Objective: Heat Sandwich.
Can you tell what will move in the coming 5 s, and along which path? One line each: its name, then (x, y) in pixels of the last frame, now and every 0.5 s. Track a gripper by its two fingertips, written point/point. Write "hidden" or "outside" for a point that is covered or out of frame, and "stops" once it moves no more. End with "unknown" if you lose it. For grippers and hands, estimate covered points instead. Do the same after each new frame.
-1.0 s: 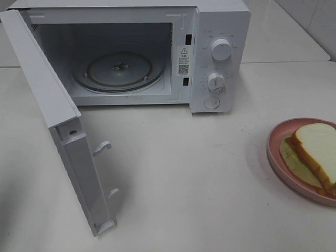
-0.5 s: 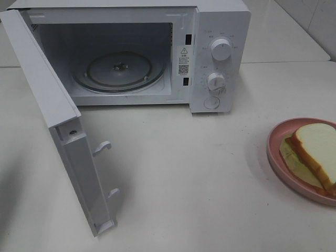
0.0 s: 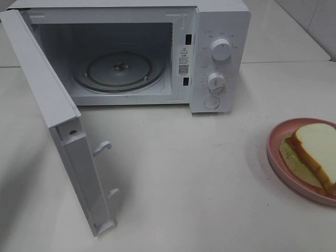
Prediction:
white microwave door: (55, 117) (72, 108) (94, 87) (106, 69) (107, 66) stops
black robot gripper: outside (50, 103)/(45, 76) (78, 95)/(69, 69) (125, 77)/(110, 54) (154, 68)/(139, 46) (180, 62)/(164, 40) (170, 79)/(153, 59) (160, 99)/(148, 80) (121, 142)/(118, 111) (59, 143)/(56, 104) outside

